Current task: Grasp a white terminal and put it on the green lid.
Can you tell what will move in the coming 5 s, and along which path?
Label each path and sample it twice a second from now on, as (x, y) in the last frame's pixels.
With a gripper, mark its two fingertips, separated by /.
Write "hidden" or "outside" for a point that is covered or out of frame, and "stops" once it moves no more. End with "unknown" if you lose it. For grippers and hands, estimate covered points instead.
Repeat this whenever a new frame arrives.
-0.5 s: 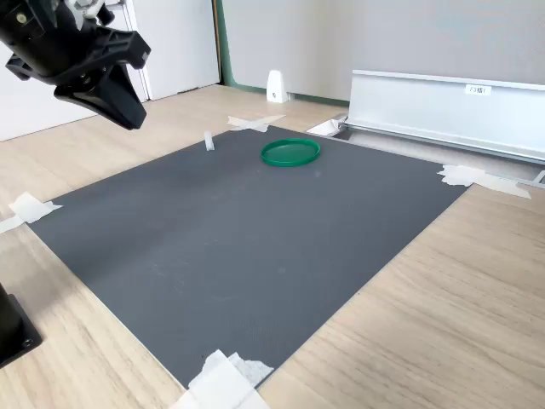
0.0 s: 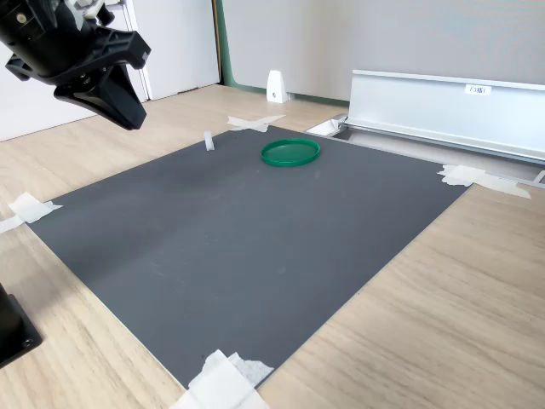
white terminal: (209, 141) (209, 141) (209, 141) (209, 141) (209, 141) (209, 141) (209, 141) (209, 141) (207, 114) (278, 83) (284, 107)
gripper: (138, 119)/(138, 119) (131, 120)/(135, 119) (155, 63)/(202, 51) (174, 30)/(219, 21) (171, 90)/(211, 82) (185, 119)/(222, 111) (189, 134)/(226, 125) (194, 144)/(224, 138) (207, 106)/(213, 105) (278, 91)/(285, 89) (286, 139)/(293, 137)

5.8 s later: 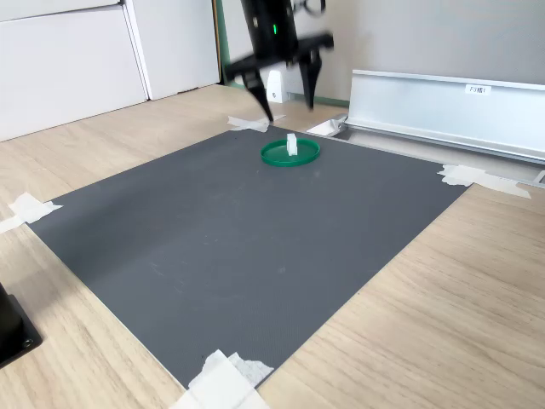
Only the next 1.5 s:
gripper: (271, 99)/(314, 83) outside (137, 40)/(137, 40) (127, 121)/(127, 121)

